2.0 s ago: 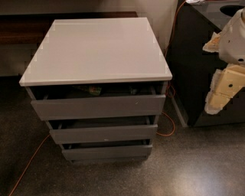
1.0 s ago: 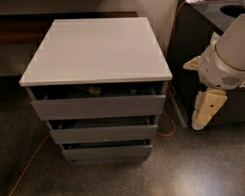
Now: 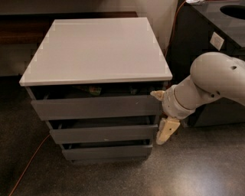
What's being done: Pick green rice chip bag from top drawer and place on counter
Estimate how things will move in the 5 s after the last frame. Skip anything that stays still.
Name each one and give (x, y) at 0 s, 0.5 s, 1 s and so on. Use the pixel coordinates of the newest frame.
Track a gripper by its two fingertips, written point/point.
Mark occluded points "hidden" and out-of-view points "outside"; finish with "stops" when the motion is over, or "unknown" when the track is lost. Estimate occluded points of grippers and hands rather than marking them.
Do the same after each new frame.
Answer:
green rice chip bag: (87, 88) (87, 88) (87, 88) (87, 88) (87, 88) (87, 89) (87, 89) (87, 90) (87, 91) (87, 94) (86, 96)
gray drawer: (98, 102) (98, 102) (98, 102) (98, 102) (98, 102) (98, 102) (98, 103) (98, 105) (98, 105) (98, 109) (97, 111)
green soda can: (134, 87) (134, 87) (134, 87) (134, 87) (134, 87) (134, 87) (134, 88) (134, 89) (134, 90) (135, 93) (135, 95)
robot gripper: (151, 93)/(159, 143) (141, 94)/(146, 139) (133, 95)/(137, 136) (131, 94)/(133, 129) (130, 93)/(129, 123) (128, 93)/(127, 116) (128, 96)/(127, 109) (129, 98)/(129, 109) (129, 99)/(129, 109) (130, 105)/(130, 115) (132, 109)/(132, 118)

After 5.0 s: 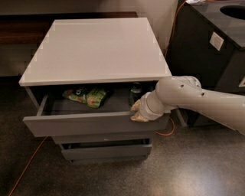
green soda can: (135, 95) (135, 96) (136, 98) (136, 99) stops
robot gripper: (132, 109)/(132, 118) (132, 111)/(133, 120) (134, 114)/(134, 123) (135, 116)/(136, 122) (137, 118)/(138, 123) (140, 119)/(140, 125) (145, 116)/(145, 124) (145, 109)/(146, 112) (138, 110)/(139, 113) (134, 111)/(134, 114) (129, 112)/(129, 115)

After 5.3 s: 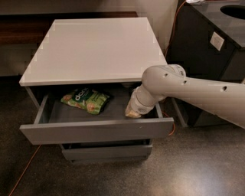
green rice chip bag: (85, 101) (85, 102) (85, 104) (84, 109) (84, 113) (83, 118) (83, 122) stops
gray drawer: (97, 116) (97, 117) (96, 119) (96, 123) (96, 127) (96, 130) (95, 134) stops
green soda can: (137, 101) (137, 103) (137, 105) (138, 110) (139, 116) (140, 121) (141, 125) stops
white bowl: (128, 79) (128, 80) (129, 82) (129, 86) (130, 89) (130, 92) (131, 96) stops
robot gripper: (126, 113)/(126, 115) (126, 116)/(127, 119) (126, 119)/(127, 122) (129, 127)/(129, 130) (131, 134)/(132, 137) (134, 141)/(136, 144) (137, 147)/(139, 150) (136, 146)/(137, 149) (130, 141)/(131, 144) (113, 129)/(114, 133) (96, 121)/(96, 125)

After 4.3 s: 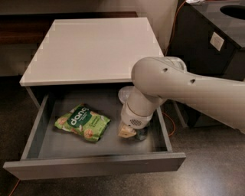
robot gripper: (119, 132)/(120, 136) (102, 124)/(102, 128) (92, 115)/(90, 130) (87, 107)/(83, 138) (88, 106)/(81, 142) (86, 107)/(78, 141) (84, 107)/(75, 139) (82, 108)/(74, 137) (79, 111)/(73, 136) (78, 118)/(74, 133) (78, 124)/(76, 129)

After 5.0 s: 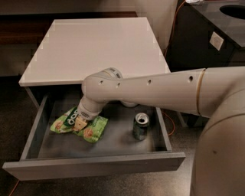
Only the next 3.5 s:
green rice chip bag: (80, 124) (78, 117) (78, 105) (80, 92) (86, 79) (100, 64) (106, 54) (108, 48)
robot gripper: (78, 124)/(76, 129) (77, 118)/(75, 122) (78, 106)/(77, 111) (81, 93)/(79, 97) (85, 78)/(84, 83) (98, 62)/(97, 66) (103, 51)/(103, 55) (105, 45)/(105, 49)

